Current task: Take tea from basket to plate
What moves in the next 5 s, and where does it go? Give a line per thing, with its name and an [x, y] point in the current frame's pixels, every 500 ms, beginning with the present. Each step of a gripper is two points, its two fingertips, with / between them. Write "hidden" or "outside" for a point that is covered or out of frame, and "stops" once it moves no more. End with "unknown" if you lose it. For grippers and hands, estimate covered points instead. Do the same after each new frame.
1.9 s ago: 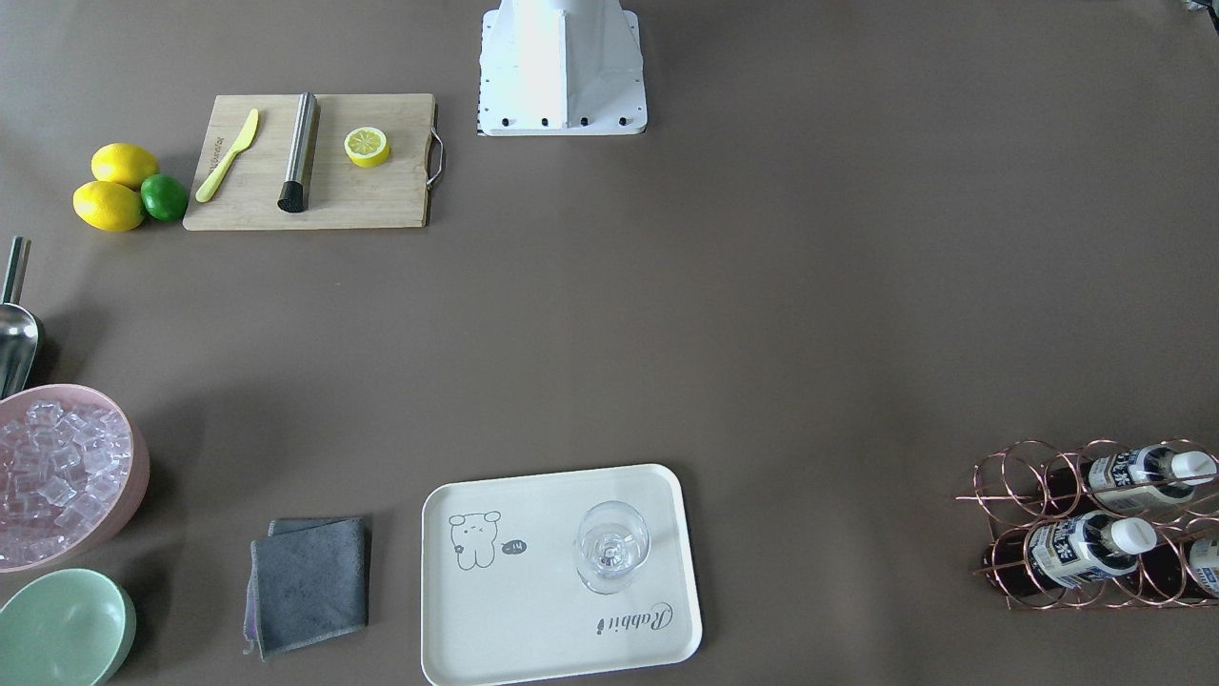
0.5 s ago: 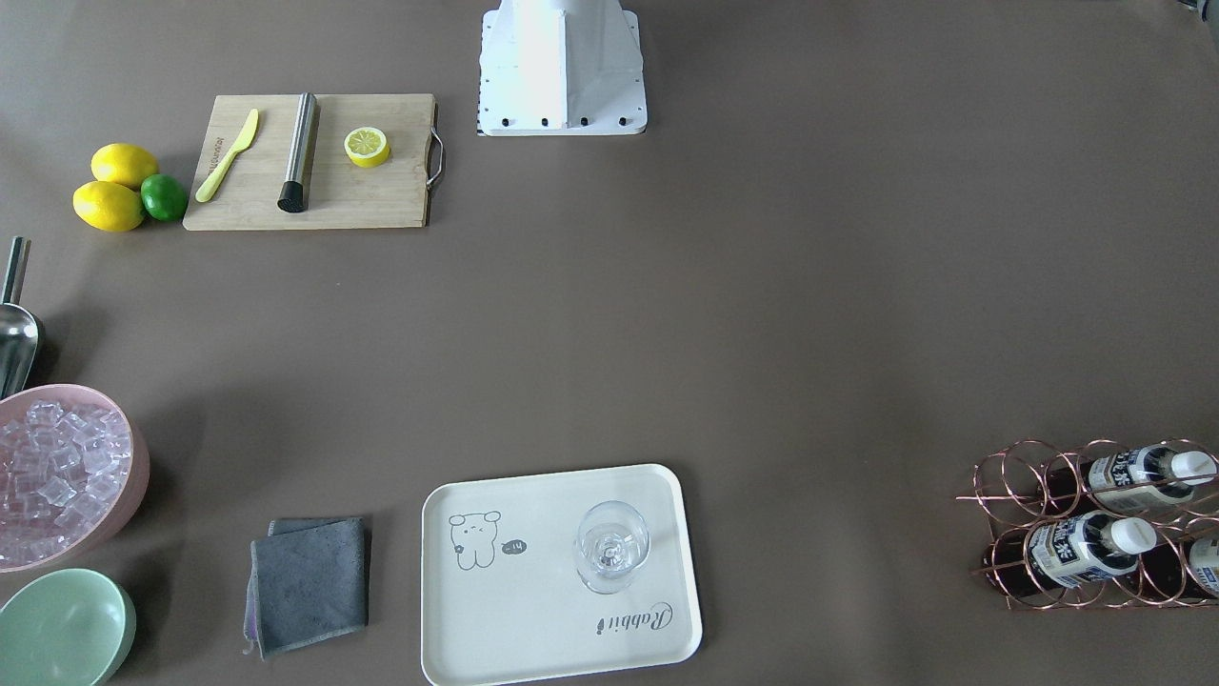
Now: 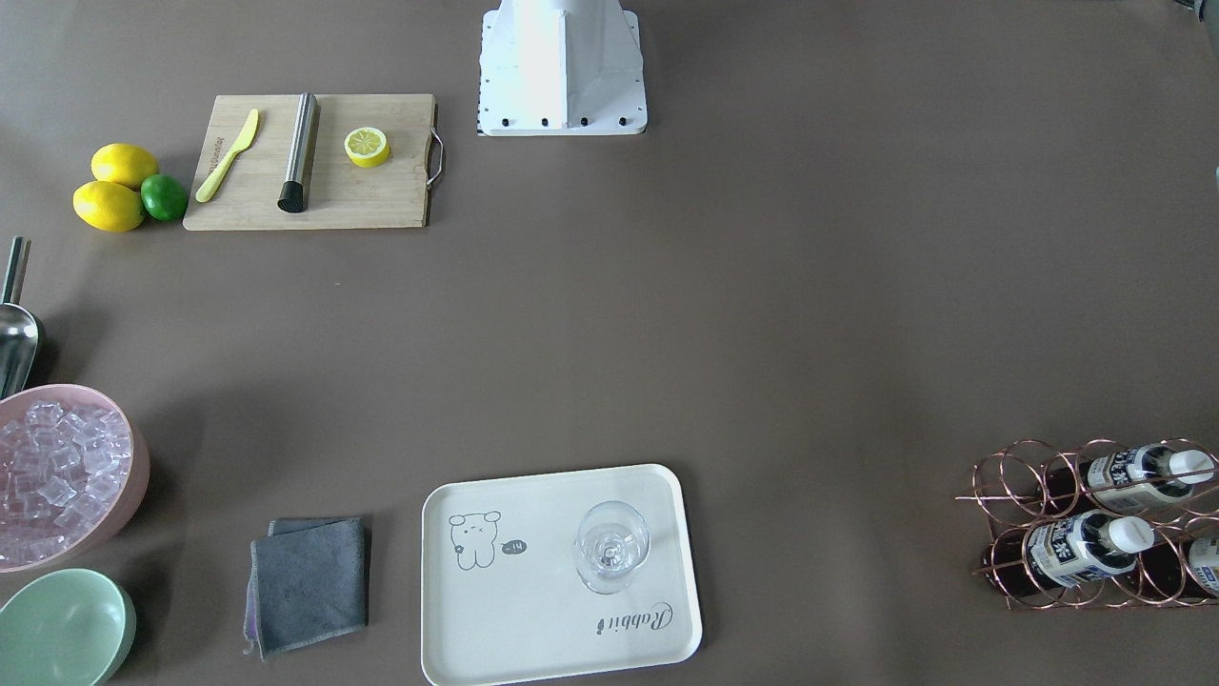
copper wire basket: [1101, 522] [1084, 484] [1003, 402] [911, 336] [791, 308] [671, 279] [580, 248] [557, 223] [546, 231] stops
white-capped tea bottle: [1067, 551] [1047, 513] [954, 437] [851, 374] [728, 342] [604, 311] [512, 281] [490, 262] [485, 275] stops
white-capped tea bottle: [1130, 478] [1116, 442] [1027, 359] [927, 293] [802, 265] [678, 237] [583, 208] [557, 188] [543, 192] stops
white-capped tea bottle: [1204, 566] [1187, 529] [1107, 445] [1014, 375] [886, 340] [758, 306] [660, 273] [634, 249] [626, 246] stops
robot's left gripper: outside outside outside [1012, 241]/[1022, 260] [829, 167]/[837, 184] [675, 149]/[680, 165] [587, 142]/[590, 158] [555, 149]/[557, 165] [549, 153]/[552, 168] [546, 141]/[548, 155] [547, 137]/[549, 152]

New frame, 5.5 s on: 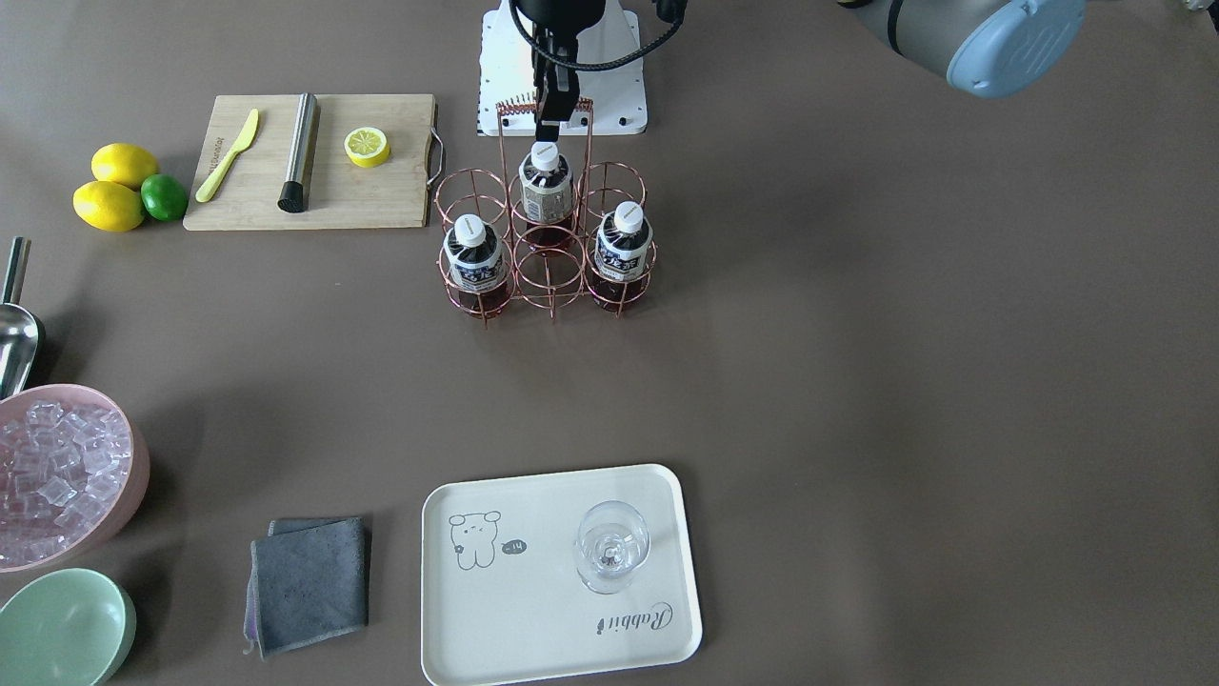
white-capped tea bottle: [476, 263] [474, 253] [472, 244] [472, 240] stops
white-capped tea bottle: [621, 253] [618, 243] [615, 234] stops
robot's right gripper: outside outside [84, 308]/[11, 368] [169, 303]/[112, 376] [277, 261]/[239, 338] [321, 224]/[293, 302] [387, 161]/[370, 239] [433, 129]/[421, 205] [449, 128]/[440, 195] [469, 137]/[463, 199] [473, 153]/[466, 211]

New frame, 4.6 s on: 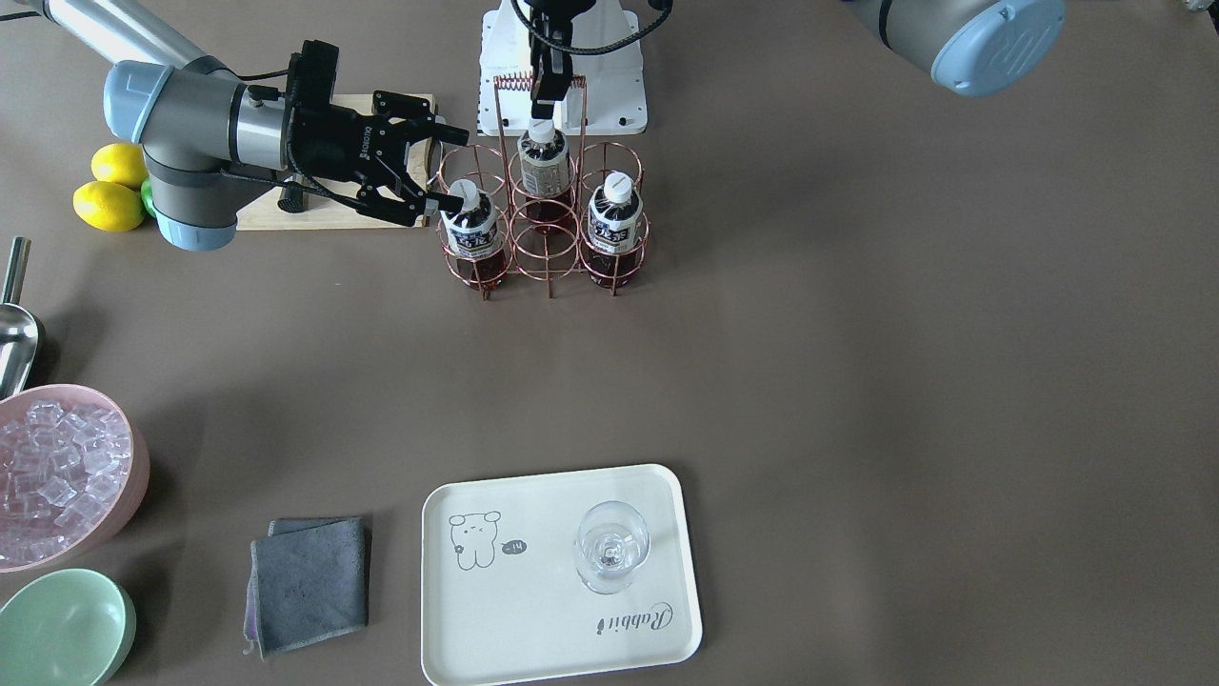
copper wire basket: [545, 210] [545, 210] [545, 210] [545, 210] [546, 211] [547, 211] [546, 211] [544, 210] [548, 213] [585, 236] [713, 285]
white-capped tea bottle: [472, 232] [472, 232] [472, 231] [469, 225] [465, 218] [456, 202] [429, 229] [384, 381] [354, 519] [413, 572] [461, 558]
white-capped tea bottle: [545, 171] [544, 171] [543, 170] [542, 172] [541, 174] [541, 175] [541, 175] [543, 174] [550, 176] [588, 194] [718, 240]
white-capped tea bottle: [613, 227] [612, 226] [612, 225] [613, 226] [614, 226] [615, 227] [615, 227] [615, 227] [622, 231] [664, 259] [805, 310]
robot's left gripper: [539, 108]/[541, 122] [538, 107]/[540, 121] [536, 106]/[537, 120] [535, 105]/[536, 119] [535, 104]/[536, 118] [536, 104]/[537, 118] [536, 104]/[537, 119] [535, 102]/[536, 116] [546, 102]/[548, 116] [598, 113]/[601, 128] [739, 158]/[745, 175]
robot's right gripper: [470, 142]/[464, 203] [473, 156]/[466, 213] [479, 169]/[471, 218] [484, 183]/[481, 205] [473, 180]/[469, 203] [459, 132]/[453, 159] [422, 128]/[411, 159] [369, 319]/[347, 353] [351, 490]/[322, 524] [426, 561]/[395, 593] [477, 553]/[447, 581]

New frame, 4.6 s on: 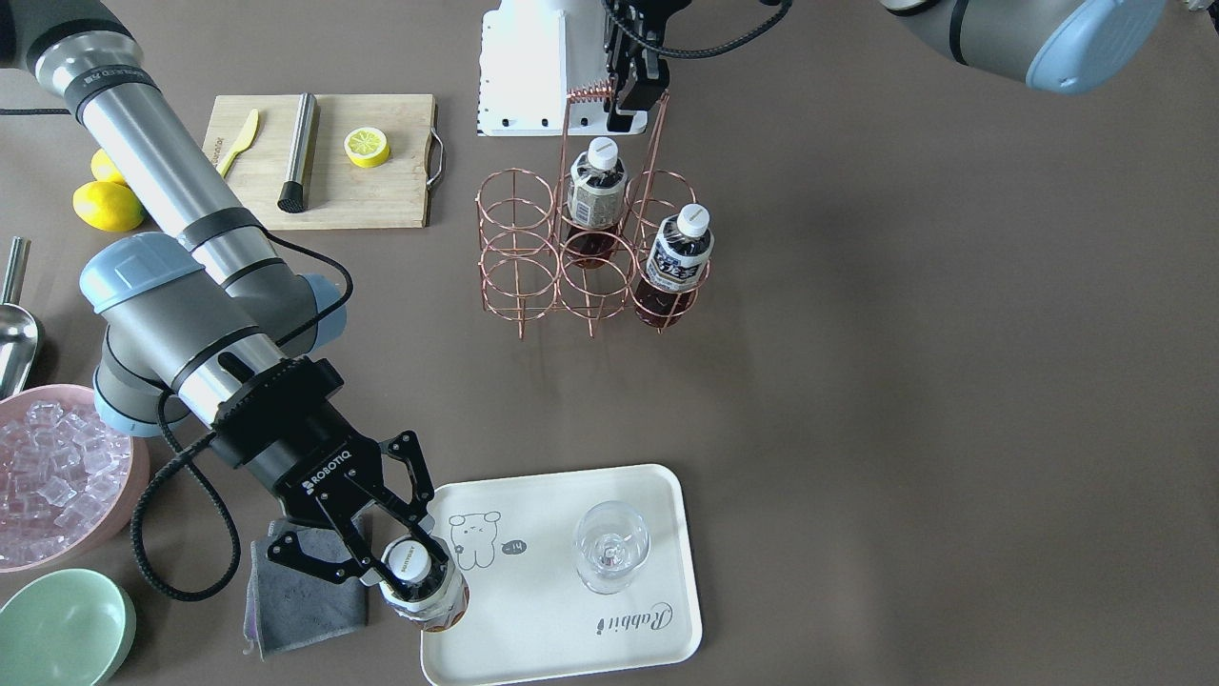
copper wire basket: [592, 240] [744, 296] [870, 349] [955, 394] [1040, 440] [1107, 490] [1137, 529] [1141, 526] stops
white-capped tea bottle: [425, 583] [470, 551] [498, 531] stops
white-capped tea bottle: [596, 198] [750, 251] [880, 302] [973, 349] [1066, 396] [1139, 447] [1169, 483] [1175, 481] [1181, 480] stops
white-capped tea bottle: [672, 265] [839, 321] [974, 376] [1056, 429] [1139, 483] [1198, 537] [1213, 574] [1214, 570] stops
robot's left gripper: [618, 119]/[622, 134] [781, 172]/[788, 189] [1005, 234]/[1015, 253] [1155, 303]/[1166, 324] outside outside outside outside outside outside outside
robot's right gripper: [439, 567]/[407, 597] [486, 543]/[457, 571] [516, 504]/[489, 531] [505, 501]/[479, 527] [513, 476]/[452, 535] [467, 488]/[391, 566] [391, 521]/[317, 603] [385, 496]/[312, 572] [338, 427]/[262, 483] [208, 366]/[129, 406] [52, 311]/outside

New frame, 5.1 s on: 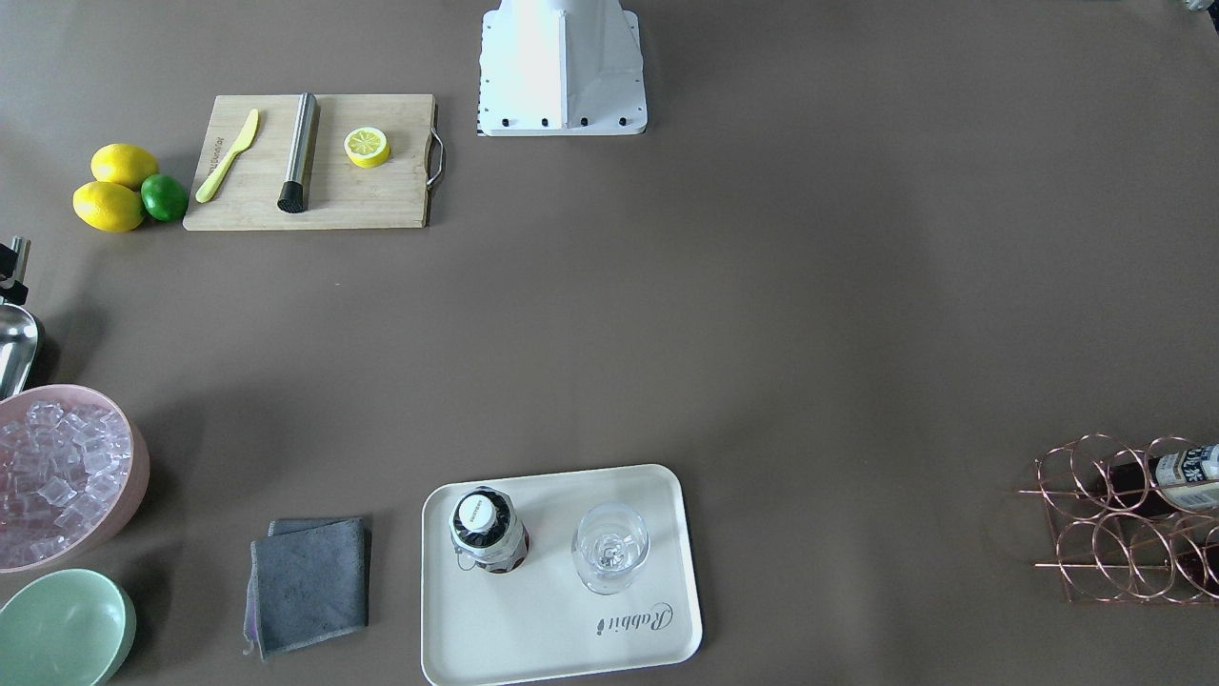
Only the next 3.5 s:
robot's left gripper: outside outside outside outside outside/[1205, 168] outside/[1193, 148] stops
robot's right gripper: [23, 301]/outside outside outside outside outside outside stops

